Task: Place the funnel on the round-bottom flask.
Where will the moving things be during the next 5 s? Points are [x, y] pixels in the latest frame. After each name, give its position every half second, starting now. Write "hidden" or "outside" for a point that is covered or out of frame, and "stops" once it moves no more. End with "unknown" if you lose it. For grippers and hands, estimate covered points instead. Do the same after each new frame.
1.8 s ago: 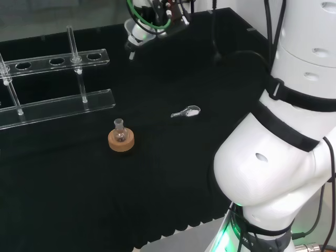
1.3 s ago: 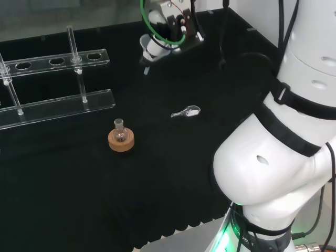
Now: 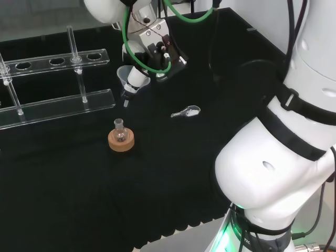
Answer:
translucent plastic funnel: [131, 83] [125, 87] [120, 90] [117, 91] [113, 88] [114, 88] [122, 96] [120, 98] [119, 98] [118, 99] [118, 102]
robot's hand: [130, 89] [126, 94] [119, 98] [119, 102] [113, 94] [110, 92] [126, 100] [120, 103] [119, 102] [118, 104] [117, 105]

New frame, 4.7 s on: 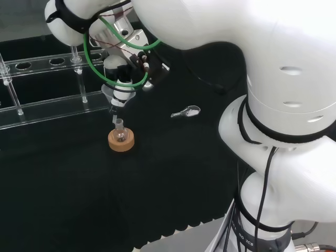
translucent plastic funnel: [117, 100] [118, 102] [119, 103] [120, 98] [121, 95] [122, 95] [123, 98] [122, 101] [122, 104] [123, 106] [123, 108]
robot's hand: [118, 104] [118, 106] [119, 107] [120, 103] [119, 97] [123, 97] [122, 101] [121, 104] [120, 109] [126, 107] [123, 109]

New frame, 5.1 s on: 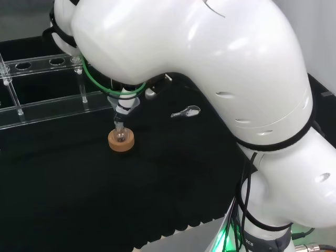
translucent plastic funnel: [123, 108] [121, 114] [119, 107] [117, 106] [116, 107] [116, 108] [115, 110] [114, 108] [113, 109] [111, 110] [110, 110]
small round-bottom glass flask: [120, 132] [119, 134] [115, 131] [114, 130] [113, 129] [112, 128] [111, 130] [110, 129] [109, 130] stops
cork ring stand: [121, 140] [118, 142] [115, 139] [114, 137] [114, 136] [113, 135] [111, 137] [111, 137] [109, 137] stops
robot's hand: [122, 112] [121, 119] [118, 107] [121, 114] [119, 108] [114, 110] [114, 113] [113, 111] [107, 114] [105, 114] [105, 117]

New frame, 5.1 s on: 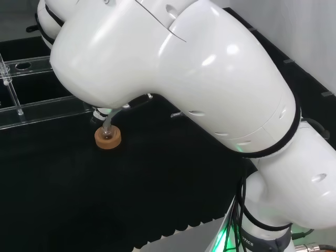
translucent plastic funnel: [110, 110] [111, 111] [111, 111] [109, 111] [105, 113] [104, 113] stops
robot's hand: [104, 117] [102, 117] [106, 118] [105, 117] [100, 118] [98, 119] [103, 121] [103, 118] [103, 116] [102, 114] [102, 113]

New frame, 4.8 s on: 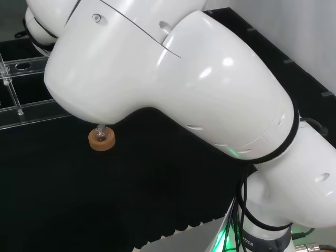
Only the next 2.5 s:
robot's hand: [102, 113] [102, 112] [99, 108] [86, 96] [84, 88] [88, 76]

